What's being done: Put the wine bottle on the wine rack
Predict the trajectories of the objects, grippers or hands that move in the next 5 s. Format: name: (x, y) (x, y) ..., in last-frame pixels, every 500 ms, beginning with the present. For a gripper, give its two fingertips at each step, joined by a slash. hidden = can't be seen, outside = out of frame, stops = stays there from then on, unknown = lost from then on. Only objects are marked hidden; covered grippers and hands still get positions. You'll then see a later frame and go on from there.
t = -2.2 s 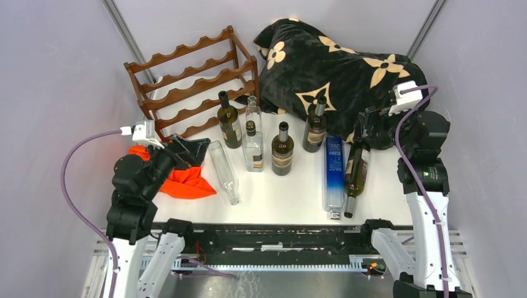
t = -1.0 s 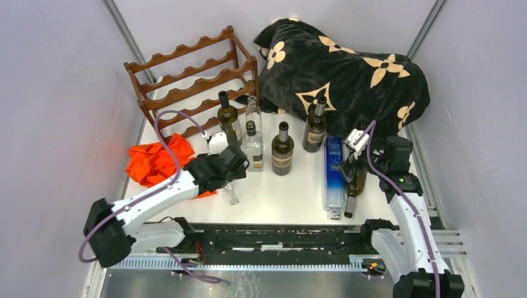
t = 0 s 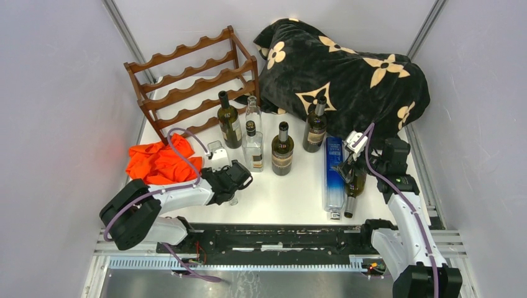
clear empty glass bottle: (223, 170) (221, 172) (211, 163) (198, 149) (198, 148) (195, 147) (194, 144) (189, 140) (184, 136) (180, 136) (177, 138)
robot's left gripper: (214, 182)/(233, 177) (218, 181)/(230, 177) (210, 175)/(223, 169) (193, 162)/(206, 155) (195, 159)/(208, 154) (191, 158)/(204, 152) (187, 155)/(200, 149) (181, 150)/(193, 144) (176, 144)/(190, 138) (174, 144)/(192, 134) (186, 168)/(197, 161)
robot's right gripper: (332, 166)/(347, 146) (332, 166)/(347, 146) (332, 168)/(345, 148) (331, 171)/(344, 151) (331, 171)/(344, 151) (331, 171)/(343, 151) (331, 171)/(343, 151) (330, 172)/(343, 152) (329, 173)/(341, 153) stops

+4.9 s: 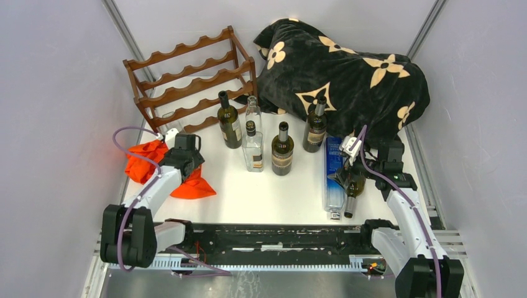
clear empty glass bottle: (177, 138) (175, 135) (174, 131) (172, 127) (171, 125) (171, 123) stops
orange cloth: (166, 170) (167, 168) (167, 166) (168, 165) (168, 165) (168, 167) (162, 164) (144, 153) (141, 174) (159, 187) (144, 152)
robot's left gripper: (185, 167)/(196, 159) (191, 168)/(197, 164) (186, 153)/(192, 150) (179, 150)/(194, 142) (181, 167)/(194, 159) (188, 172)/(188, 172) (159, 167)/(159, 167) (118, 150)/(118, 150) (86, 142)/(86, 142) (130, 129)/(130, 129) (86, 89)/(86, 89)

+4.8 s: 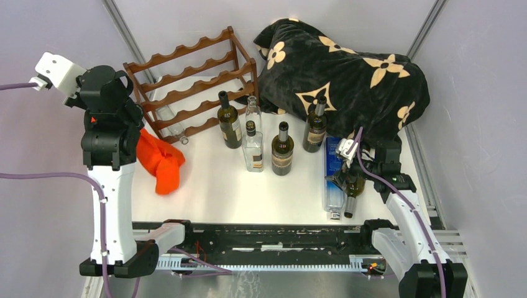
orange cloth: (150, 152) (131, 153) (138, 162) (147, 171) (142, 170) stops
robot's left gripper: (87, 85)/(87, 85) (80, 125)/(80, 125) (102, 135)/(107, 129) (149, 156)/(165, 140) (180, 152)/(198, 142) (176, 143)/(188, 135) (179, 144)/(189, 138) (178, 145)/(188, 141) (178, 143)/(186, 140) stops

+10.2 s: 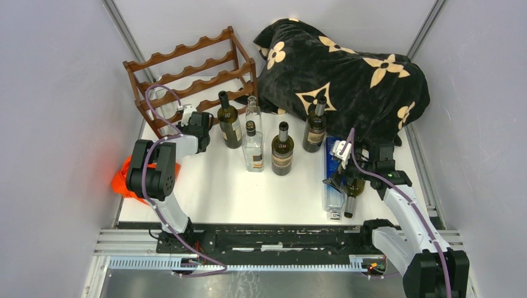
green wine bottle with white label: (230, 123) (230, 123) (230, 123) (230, 123) (230, 123) (230, 123) (226, 129) (215, 148) (214, 172) (229, 190) (244, 197)
robot's left gripper: (179, 141)/(179, 141) (176, 142)/(180, 141) (185, 150)/(196, 146) (188, 127)/(209, 122) (210, 114)/(230, 115) (216, 104)/(232, 107) (224, 103)/(229, 105) (206, 124)/(212, 125) (203, 151)/(208, 152) (217, 164)/(222, 165) (228, 167)/(232, 168)
robot's right gripper: (323, 181)/(332, 159) (323, 181)/(332, 159) (323, 180)/(332, 158) (321, 184)/(326, 160) (319, 188)/(321, 164) (319, 190)/(321, 165) (320, 190)/(322, 166) (320, 191)/(322, 166) (320, 195)/(320, 170) (320, 199)/(319, 174) (320, 201)/(319, 175)

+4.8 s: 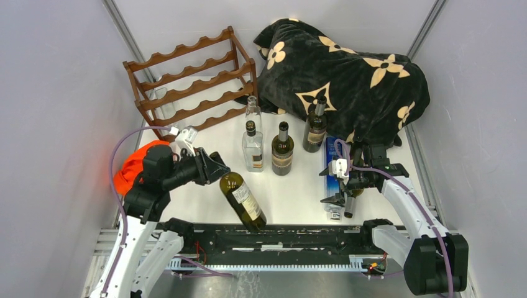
green wine bottle with white label: (240, 197) (253, 197) (258, 200) (265, 203) (275, 201) (283, 203) (286, 196) (291, 191) (298, 189) (301, 193) (311, 193)
robot's left gripper: (225, 168)/(229, 168) (233, 168)/(236, 168) (239, 172)/(242, 172) (246, 175)/(249, 174) (255, 174)/(258, 174) (265, 180)/(268, 180) (263, 172)/(267, 172) (268, 167)/(272, 167) (263, 163)/(276, 162) (247, 174)/(265, 178) (275, 201)/(292, 211)
robot's right gripper: (320, 200)/(319, 175) (320, 201)/(318, 176) (320, 201)/(318, 176) (320, 202)/(318, 177) (318, 202)/(315, 177) (301, 213)/(296, 189) (296, 212)/(294, 190) (293, 211)/(294, 190) (301, 209)/(301, 189) (319, 205)/(314, 183) (329, 191)/(318, 170)

